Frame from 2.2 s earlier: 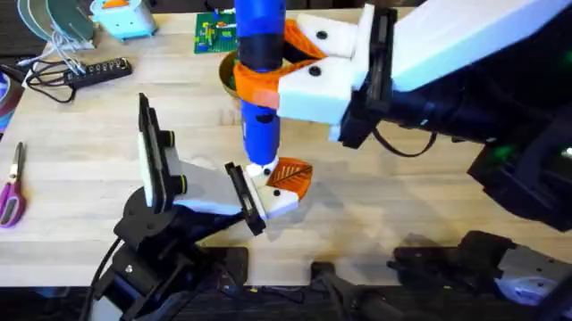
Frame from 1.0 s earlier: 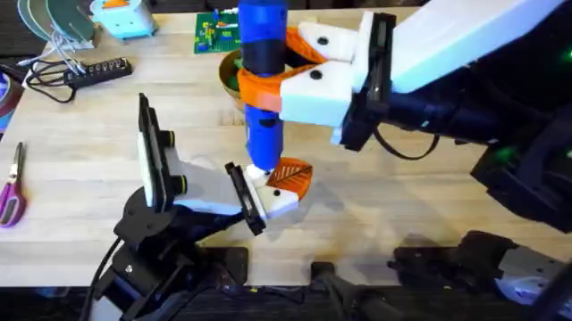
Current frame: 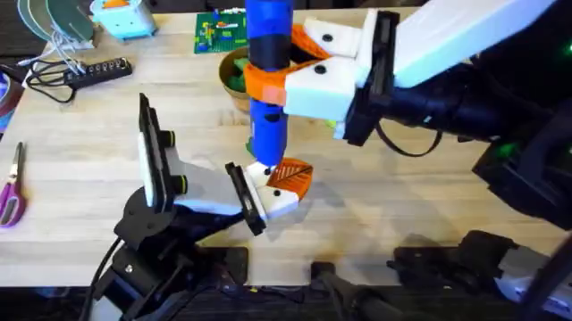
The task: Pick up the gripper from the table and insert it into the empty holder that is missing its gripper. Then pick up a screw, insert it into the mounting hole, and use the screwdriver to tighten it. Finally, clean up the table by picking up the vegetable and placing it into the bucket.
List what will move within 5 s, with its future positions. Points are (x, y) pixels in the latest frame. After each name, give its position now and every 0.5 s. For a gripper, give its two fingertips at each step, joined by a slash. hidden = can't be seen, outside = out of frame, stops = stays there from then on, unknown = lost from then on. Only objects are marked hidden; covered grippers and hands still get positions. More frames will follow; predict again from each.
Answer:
blue electric screwdriver: (269, 79) (268, 71) (269, 76) (266, 76) (265, 77) (274, 70) (271, 71) (270, 73) (284, 59) (301, 42) (312, 32)
right gripper: (245, 72)/(258, 44) (243, 62)/(260, 33) (244, 67)/(259, 40) (241, 68)/(256, 40) (240, 68)/(254, 42) (251, 60)/(266, 34) (248, 61)/(262, 36) (247, 63)/(261, 37) (262, 49)/(276, 25) (281, 31)/(295, 9) (306, 32)/(318, 13)

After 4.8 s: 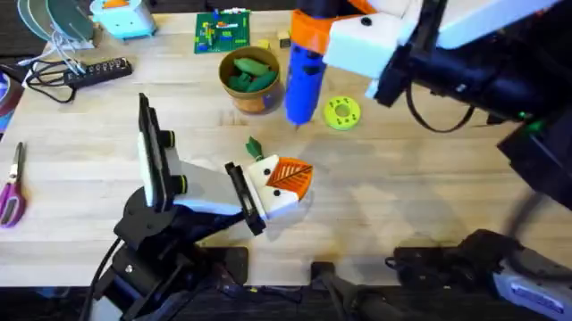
blue electric screwdriver: (312, 32) hidden hidden hidden (379, 84) stops
green toy vegetable: (260, 158) (260, 158) (260, 158) (260, 158) (260, 158) (260, 158) (260, 158) (260, 158) (260, 158) (261, 156) (270, 113)
left gripper: (312, 165)/(313, 169) (312, 165)/(313, 169) (312, 165)/(313, 169) (312, 164)/(313, 168) (304, 153)/(317, 172) (281, 137)/(315, 171) (256, 139)/(296, 155) (231, 141)/(276, 139) (240, 160)/(278, 146) (256, 156)/(266, 152) (264, 112)/(275, 109)
right gripper: (292, 20)/(307, 0) (327, 52)/(335, 32) (361, 84)/(364, 65) (367, 92)/(370, 73) (362, 91)/(376, 61) (355, 85)/(387, 38) (356, 80)/(390, 35) stops

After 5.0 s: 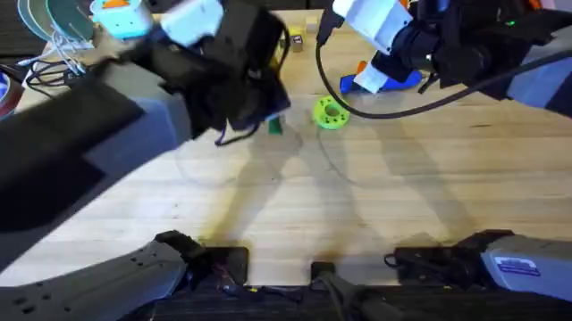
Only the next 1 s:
green toy vegetable: (270, 113) hidden (243, 74)
left gripper: (264, 112)/(275, 109) (234, 57)/(246, 55) (222, 68)/(257, 59)

